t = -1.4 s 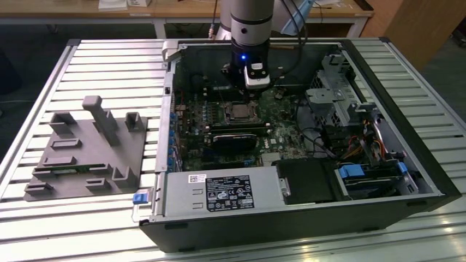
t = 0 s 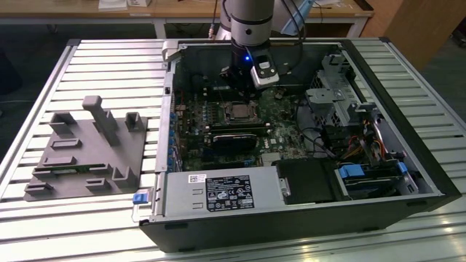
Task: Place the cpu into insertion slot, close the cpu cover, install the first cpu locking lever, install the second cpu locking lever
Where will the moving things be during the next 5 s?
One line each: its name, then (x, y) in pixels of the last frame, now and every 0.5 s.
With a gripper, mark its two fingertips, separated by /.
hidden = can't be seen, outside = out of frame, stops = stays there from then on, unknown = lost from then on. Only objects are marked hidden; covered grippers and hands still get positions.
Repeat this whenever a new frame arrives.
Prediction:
gripper: (247, 106)/(247, 106) (246, 107)/(246, 107) (246, 108)/(246, 108) (245, 109)/(245, 109) (244, 109)/(244, 109) (244, 110)/(244, 110) (242, 110)/(242, 110) (240, 111)/(240, 111) (238, 112)/(238, 112) (236, 112)/(236, 112) (233, 113)/(233, 113)

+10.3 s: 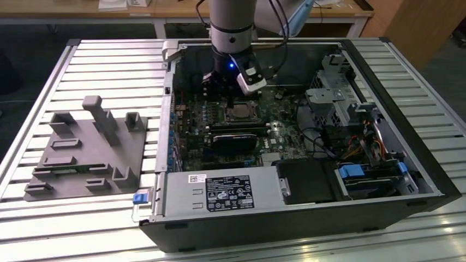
gripper: (231, 110)/(231, 110) (234, 110)/(234, 110) (240, 109)/(240, 109) (243, 109)/(243, 109) (243, 108)/(243, 108) stops

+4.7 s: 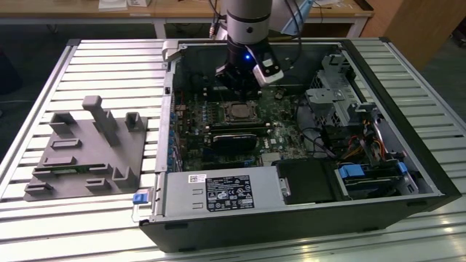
gripper: (243, 104)/(243, 104) (242, 104)/(242, 104) (242, 104)/(241, 104) (241, 104)/(241, 104) (240, 104)/(240, 104) (239, 105)/(239, 105) (236, 105)/(236, 105) (234, 105)/(234, 105) (232, 105)/(231, 105) (230, 105)/(229, 105) (228, 105)/(227, 105)

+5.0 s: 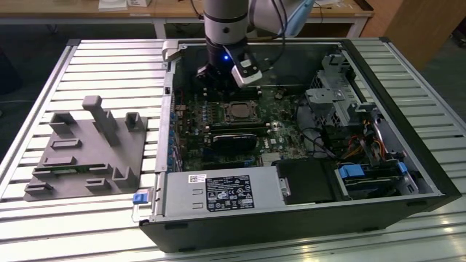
gripper: (228, 105)/(227, 105) (226, 105)/(226, 105) (221, 106)/(221, 106) (219, 106)/(218, 106) (216, 106)/(216, 106) (215, 104)/(215, 104) (214, 100)/(214, 100) (213, 96)/(213, 96) (213, 94)/(212, 94) (213, 94)/(213, 94) (218, 93)/(218, 93)

